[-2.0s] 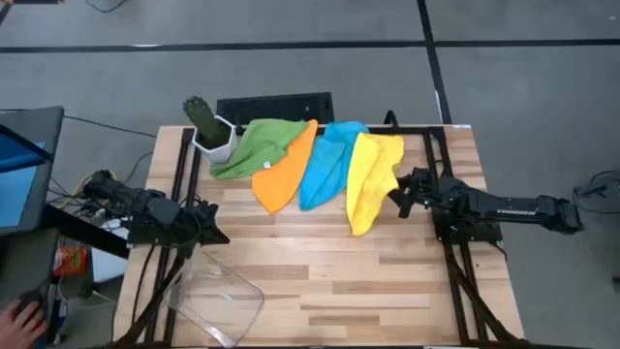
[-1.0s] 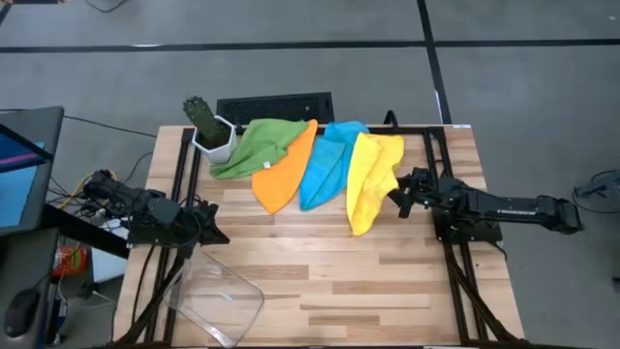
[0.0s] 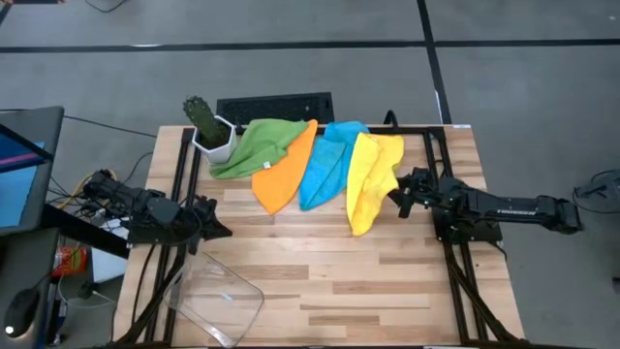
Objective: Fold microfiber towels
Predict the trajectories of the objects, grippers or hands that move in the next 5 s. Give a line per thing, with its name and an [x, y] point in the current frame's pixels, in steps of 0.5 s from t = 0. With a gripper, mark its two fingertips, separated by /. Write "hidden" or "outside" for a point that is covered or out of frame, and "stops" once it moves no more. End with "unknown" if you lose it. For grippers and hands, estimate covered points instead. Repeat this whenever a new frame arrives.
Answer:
robot's left gripper: [233, 234]/[233, 234] [236, 223]/[236, 223] [234, 197]/[234, 197] [230, 182]/[229, 182] [246, 182]/[247, 183] [251, 174]/[254, 177] [257, 168]/[266, 173] [277, 165]/[284, 174] [274, 162]/[281, 171] [274, 164]/[280, 173] [274, 168]/[276, 171]
robot's right gripper: [380, 188]/[384, 180] [380, 188]/[384, 180] [380, 188]/[384, 180] [380, 187]/[384, 181] [382, 185]/[387, 176] [390, 196]/[397, 184] [392, 197]/[402, 184] [390, 196]/[400, 184] [389, 196]/[399, 184] stops

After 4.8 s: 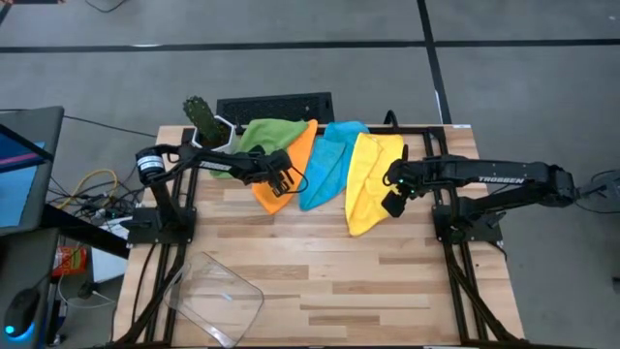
robot's left gripper: [274, 167]/[278, 174] [275, 172]/[275, 172] [288, 168]/[288, 168] [283, 160]/[289, 168] [279, 161]/[286, 170] [282, 166]/[286, 171] [277, 156]/[285, 166] [274, 157]/[282, 166] [273, 157]/[280, 167] [276, 160]/[279, 163] [279, 166]/[279, 166]

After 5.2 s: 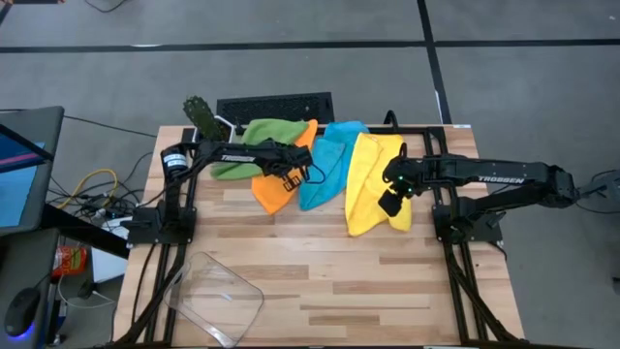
green microfiber towel: [259, 147] [262, 152] [268, 159] [274, 167] [283, 194] [292, 205] [292, 208] [293, 209] [295, 210] [298, 210] [300, 226]
robot's left gripper: [281, 165]/[281, 165] [295, 167]/[295, 167] [299, 184]/[299, 184] [306, 190]/[306, 190] [306, 224]/[306, 224] [297, 234]/[297, 234] [288, 248]/[288, 248] [288, 247]/[288, 247] [288, 245]/[288, 245] [286, 225]/[286, 225] [277, 248]/[277, 248]
robot's right gripper: [381, 199]/[390, 188] [379, 198]/[388, 187] [367, 198]/[373, 185] [357, 192]/[362, 178] [350, 197]/[352, 180] [331, 217]/[329, 199] [316, 232]/[312, 215] [310, 240]/[306, 226] [314, 226]/[313, 224] [344, 202]/[343, 200] [351, 231]/[350, 224]

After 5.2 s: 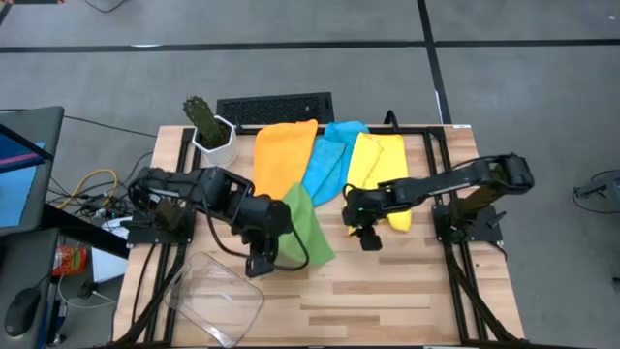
green microfiber towel: [301, 232] [301, 232] [302, 233] [304, 233] [321, 246] [333, 241] [335, 192] [338, 199] [339, 238] [338, 253] [337, 261]
robot's left gripper: [276, 252]/[276, 252] [278, 248]/[278, 248] [278, 248]/[278, 248] [278, 248]/[278, 248] [278, 248]/[278, 248] [282, 234]/[282, 234] [270, 161]/[270, 161] [270, 200]/[270, 200] [266, 267]/[266, 267] [260, 294]/[260, 294] [263, 280]/[263, 280]
robot's right gripper: [351, 236]/[348, 226] [340, 257]/[334, 246] [334, 267]/[328, 253] [334, 259]/[333, 257] [370, 244]/[370, 243] [393, 229]/[393, 228] [411, 165]/[411, 165] [401, 196]/[402, 195] [406, 263]/[406, 263] [406, 299]/[406, 297] [406, 279]/[407, 277]

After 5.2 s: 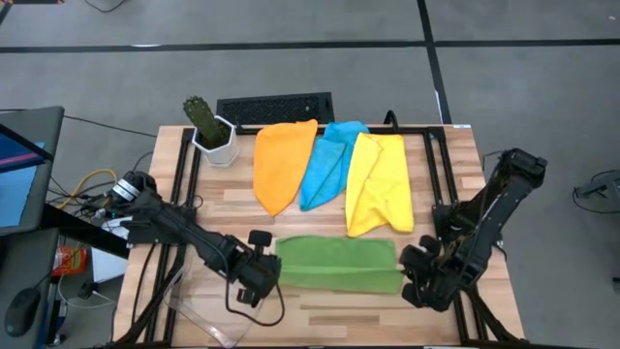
robot's left gripper: [265, 270]/[265, 270] [268, 261]/[268, 261] [273, 253]/[273, 253] [276, 248]/[276, 248] [276, 240]/[277, 244] [280, 233]/[280, 240] [294, 247]/[294, 247] [281, 245]/[281, 245] [276, 238]/[276, 238] [292, 256]/[292, 256] [288, 274]/[288, 274]
robot's right gripper: [404, 273]/[404, 271] [397, 263]/[398, 261] [397, 261]/[397, 259] [396, 261]/[397, 259] [394, 255]/[396, 251] [394, 244]/[400, 235] [383, 250]/[384, 248] [388, 250]/[389, 249] [391, 248]/[391, 247] [384, 267]/[384, 267] [386, 282]/[386, 282]

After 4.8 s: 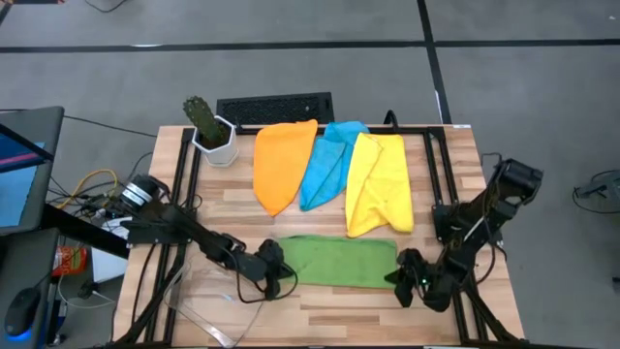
robot's left gripper: [293, 275]/[293, 275] [285, 273]/[285, 273] [290, 262]/[290, 262] [293, 261]/[293, 261] [292, 260]/[292, 260] [306, 261]/[306, 261] [308, 267]/[308, 267] [306, 268]/[306, 268] stops
robot's right gripper: [385, 279]/[385, 278] [387, 282]/[388, 281] [391, 262]/[392, 260] [362, 263]/[362, 263] [347, 270]/[347, 269] [348, 274]/[349, 273] [348, 270]/[348, 269] [374, 275]/[374, 274] [379, 275]/[379, 274] [387, 278]/[387, 278] [396, 278]/[396, 277]

